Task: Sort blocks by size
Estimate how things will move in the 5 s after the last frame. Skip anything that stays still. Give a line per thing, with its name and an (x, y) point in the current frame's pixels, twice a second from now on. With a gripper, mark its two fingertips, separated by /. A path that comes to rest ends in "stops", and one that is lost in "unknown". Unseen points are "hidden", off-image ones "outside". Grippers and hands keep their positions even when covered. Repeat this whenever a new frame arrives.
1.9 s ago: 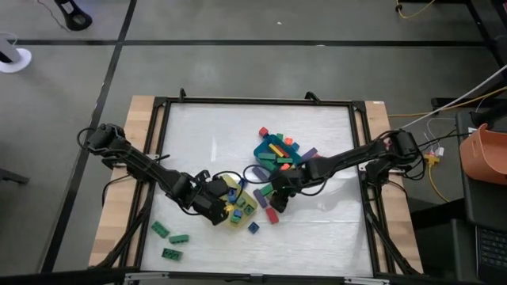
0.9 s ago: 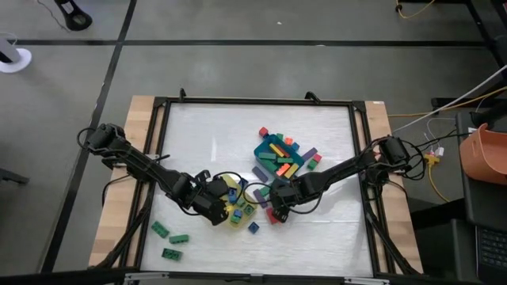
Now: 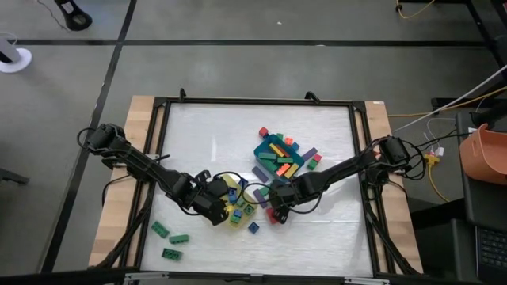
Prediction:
robot's left gripper: (224, 193)/(227, 200) (224, 193)/(227, 200) (224, 193)/(227, 201) (223, 195)/(226, 203) (217, 195)/(221, 203) (211, 200)/(215, 208) (207, 209)/(210, 216) (184, 237)/(185, 246) (182, 238)/(182, 247) (183, 238)/(184, 247) (184, 234)/(186, 243)
robot's right gripper: (276, 208)/(280, 199) (277, 211)/(281, 201) (277, 211)/(281, 201) (279, 207)/(281, 203) (272, 202)/(273, 197) (272, 177)/(273, 172) (280, 161)/(283, 154) stops

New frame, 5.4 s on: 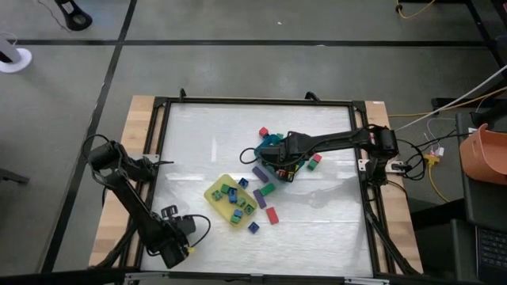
robot's left gripper: (183, 228)/(185, 236) (197, 238)/(198, 241) (246, 218)/(246, 223) (275, 148)/(277, 152) (272, 139)/(277, 145) (260, 135)/(264, 141) (252, 150)/(255, 156) (249, 166)/(251, 173) (247, 177)/(248, 185) (241, 188)/(242, 195) (235, 195)/(236, 202)
robot's right gripper: (287, 162)/(289, 153) (294, 147)/(297, 137) (305, 156)/(308, 147) (301, 183)/(302, 173) (288, 194)/(286, 183) (274, 202)/(271, 192) (267, 196)/(264, 186) (269, 196)/(267, 187) (272, 197)/(270, 191) (278, 188)/(276, 182) (286, 163)/(284, 155)

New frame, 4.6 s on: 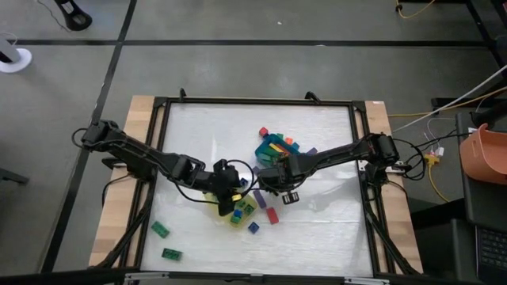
robot's left gripper: (240, 189)/(241, 196) (232, 199)/(233, 206) (207, 223)/(210, 229) (214, 214)/(217, 220) (242, 209)/(244, 217) (264, 222)/(261, 230) (270, 228)/(266, 235) (265, 226)/(261, 233) (242, 208)/(239, 216) (238, 192)/(237, 200) (235, 192)/(233, 199)
robot's right gripper: (280, 182)/(279, 175) (286, 162)/(285, 154) (286, 157)/(285, 150) (286, 160)/(285, 151) (293, 163)/(292, 151) (296, 157)/(299, 144) (300, 155)/(303, 143) (292, 160)/(297, 148) (285, 203)/(287, 191) (271, 217)/(275, 207) (269, 214)/(276, 208)

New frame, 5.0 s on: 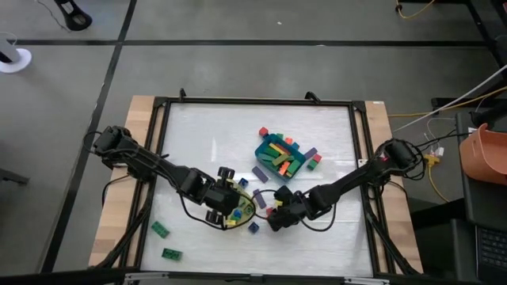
robot's left gripper: (235, 192)/(233, 199) (235, 189)/(232, 197) (235, 189)/(233, 197) (235, 189)/(233, 196) (230, 183)/(229, 191) (224, 180)/(223, 188) stops
robot's right gripper: (269, 214)/(276, 208) (266, 216)/(273, 209) (272, 212)/(277, 207) (273, 201)/(277, 195) (281, 165)/(285, 156) (277, 163)/(283, 153) (263, 185)/(267, 174) (260, 185)/(265, 175) (261, 181)/(266, 172) (260, 181)/(265, 173) (262, 182)/(264, 178)

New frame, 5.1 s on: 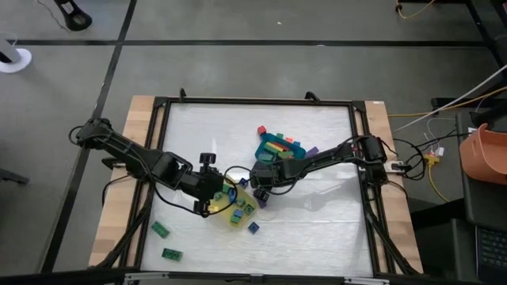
robot's left gripper: (223, 179)/(222, 187) (223, 179)/(222, 187) (223, 179)/(222, 187) (223, 179)/(222, 187) (222, 179)/(222, 187) (193, 202)/(196, 209) (176, 230)/(182, 232) (169, 246)/(176, 248) (170, 250)/(174, 256) (169, 250)/(171, 257) (170, 250)/(168, 258)
robot's right gripper: (262, 182)/(264, 177) (263, 191)/(265, 186) (263, 194)/(267, 185) (264, 190)/(266, 186) (266, 187)/(268, 182) (281, 162)/(284, 156) (287, 162)/(289, 155) (286, 163)/(288, 157) (281, 163)/(282, 157) (279, 165)/(282, 155) (277, 166)/(280, 154)

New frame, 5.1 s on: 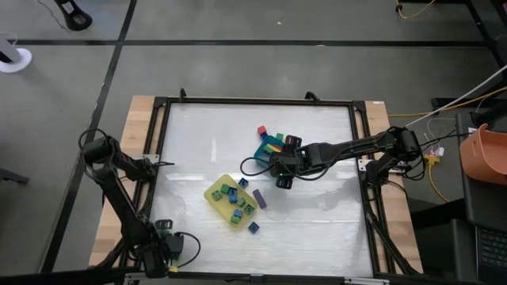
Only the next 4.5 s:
robot's left gripper: (170, 250)/(168, 258) (169, 250)/(169, 257) (173, 247)/(172, 259) (177, 248)/(175, 261) (179, 248)/(178, 260) (191, 253)/(191, 260) (225, 243)/(225, 250) (276, 187)/(276, 194) (280, 145)/(283, 153) (279, 143)/(283, 153)
robot's right gripper: (277, 166)/(280, 154) (277, 166)/(280, 154) (277, 170)/(279, 157) (278, 170)/(280, 158) (290, 166)/(292, 153) (298, 152)/(301, 140) (302, 160)/(305, 148) (313, 156)/(315, 145) (317, 163)/(320, 152) (314, 159)/(318, 149)

